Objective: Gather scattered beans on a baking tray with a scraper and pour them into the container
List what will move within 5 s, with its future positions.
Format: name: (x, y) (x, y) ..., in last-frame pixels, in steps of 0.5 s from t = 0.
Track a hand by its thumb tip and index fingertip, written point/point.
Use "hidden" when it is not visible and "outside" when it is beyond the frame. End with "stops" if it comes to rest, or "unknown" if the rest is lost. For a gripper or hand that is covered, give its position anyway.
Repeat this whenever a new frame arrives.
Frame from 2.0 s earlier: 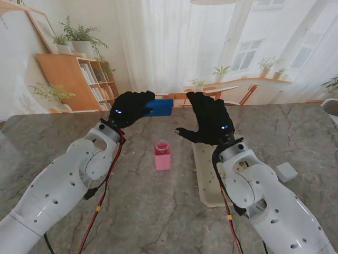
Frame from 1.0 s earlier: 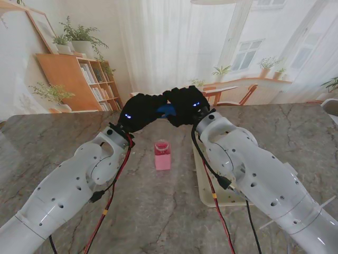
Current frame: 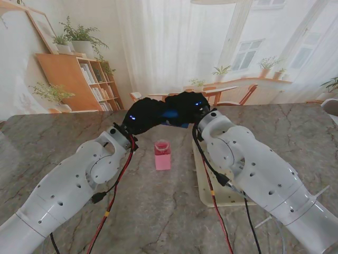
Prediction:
blue plastic scraper: (173, 117) (174, 121) (174, 123) (175, 125) (183, 122) (192, 122) (200, 128) (208, 134) (215, 139) (219, 142) (223, 143)
left robot hand: (167, 121)/(169, 105) (166, 122)/(170, 107) (166, 125)/(169, 108) (157, 126)/(165, 107) (135, 125)/(128, 94) (126, 130)/(117, 102) (140, 141)/(135, 116) (155, 151)/(153, 131) (162, 158)/(163, 140) (159, 158)/(160, 140) (162, 158)/(163, 141)
right robot hand: (166, 121)/(166, 99) (166, 123)/(168, 100) (166, 124)/(167, 101) (168, 125)/(168, 103) (176, 122)/(177, 104) (185, 122)/(186, 105) (195, 129)/(193, 113) (205, 135)/(201, 120) (212, 141)/(206, 126) (215, 145)/(205, 132) (220, 146)/(210, 133)

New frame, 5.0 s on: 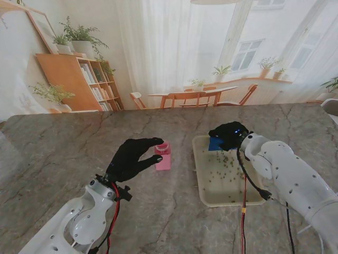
blue plastic scraper: (223, 143) (222, 142) (221, 140) (220, 143) (221, 149) (224, 160) (226, 171) (227, 174) (228, 176) (229, 178) (226, 158)
left robot hand: (162, 158)/(163, 141) (160, 157)/(161, 141) (160, 158)/(160, 141) (160, 158)/(160, 141) (158, 158)/(159, 141) (154, 157)/(154, 140) (149, 156)/(149, 139) stops
right robot hand: (220, 146)/(210, 133) (220, 145)/(210, 132) (217, 143)/(209, 131) (217, 146)/(209, 134) (218, 153)/(210, 141) (220, 164)/(212, 152) (222, 176)/(214, 162) (224, 179)/(215, 166) (225, 181)/(217, 167) (227, 183)/(218, 168) (224, 162)/(214, 148)

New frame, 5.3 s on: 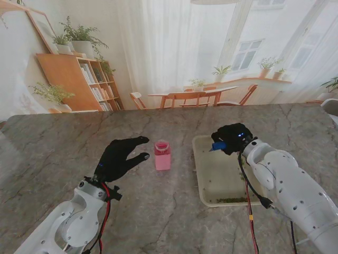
blue plastic scraper: (224, 146) (230, 145) (229, 145) (228, 143) (229, 142) (230, 147) (230, 151) (231, 155) (232, 161) (234, 168) (235, 177)
left robot hand: (149, 156)/(149, 140) (151, 157)/(151, 140) (153, 157)/(153, 141) (155, 158)/(155, 143) (157, 159)/(157, 143) (157, 159)/(158, 143) (156, 159)/(157, 143) (154, 158)/(154, 142) (152, 158)/(151, 142) (150, 157)/(150, 141) (148, 157)/(147, 141)
right robot hand: (222, 149)/(212, 136) (227, 149)/(219, 135) (227, 149)/(220, 136) (224, 148)/(218, 134) (225, 146)/(219, 134) (226, 150)/(220, 138) (228, 155)/(220, 142) (229, 161)/(220, 147) (230, 167)/(222, 153) (232, 174)/(223, 159) (233, 183)/(224, 167)

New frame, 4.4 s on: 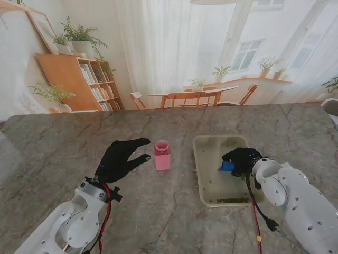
blue plastic scraper: (233, 167) (235, 175) (235, 184) (236, 187) (232, 170) (227, 158) (222, 148) (218, 148) (219, 148) (215, 143) (212, 146)
left robot hand: (151, 157)/(150, 141) (148, 157)/(148, 141) (147, 157)/(147, 141) (147, 157)/(147, 141) (147, 157)/(147, 141) (147, 157)/(147, 141) (147, 157)/(146, 141) (145, 157)/(144, 141) stops
right robot hand: (232, 173)/(223, 158) (233, 182)/(224, 166) (234, 190)/(224, 174) (234, 193)/(225, 176) (230, 176)/(224, 160) (225, 163)/(219, 148) (219, 153)/(212, 139) (215, 153)/(207, 139) (218, 153)/(209, 139) (215, 149)/(206, 134) (211, 152)/(201, 138)

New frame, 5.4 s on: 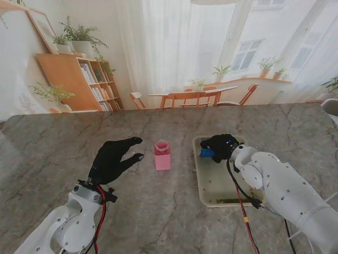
blue plastic scraper: (213, 153) (215, 167) (219, 179) (221, 191) (225, 180) (233, 148) (246, 133) (259, 133) (256, 134) (256, 136) (258, 139)
left robot hand: (144, 157)/(143, 140) (142, 156)/(140, 140) (142, 156)/(140, 140) (140, 156)/(139, 140) (140, 156)/(139, 140) (140, 156)/(139, 140) (142, 156)/(140, 140) (145, 156)/(143, 140) (149, 154)/(149, 140) stops
right robot hand: (212, 158)/(201, 144) (215, 172)/(203, 158) (221, 183)/(208, 169) (224, 194)/(209, 180) (229, 184)/(216, 167) (235, 155)/(227, 135) (246, 140)/(243, 120) (256, 138)/(259, 119) (252, 139)/(257, 121) (253, 140)/(258, 123) (256, 141)/(259, 126)

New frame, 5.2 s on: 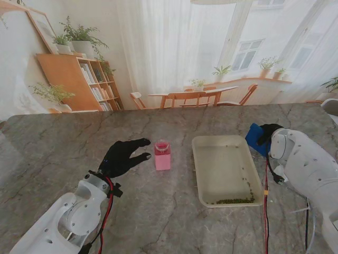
left robot hand: (151, 156)/(151, 142) (153, 157)/(153, 143) (154, 157)/(153, 144) (154, 157)/(154, 145) (149, 157)/(149, 144) (143, 155)/(142, 142) (141, 155)/(140, 140) (142, 156)/(142, 141) stops
right robot hand: (258, 142)/(260, 126) (259, 142)/(262, 125) (259, 140)/(263, 123) (254, 132)/(256, 114) (243, 129)/(246, 112) (239, 143)/(246, 128) (239, 156)/(251, 143) (241, 161)/(255, 151) (240, 159)/(253, 151) (240, 158)/(249, 149) (241, 158)/(248, 148)

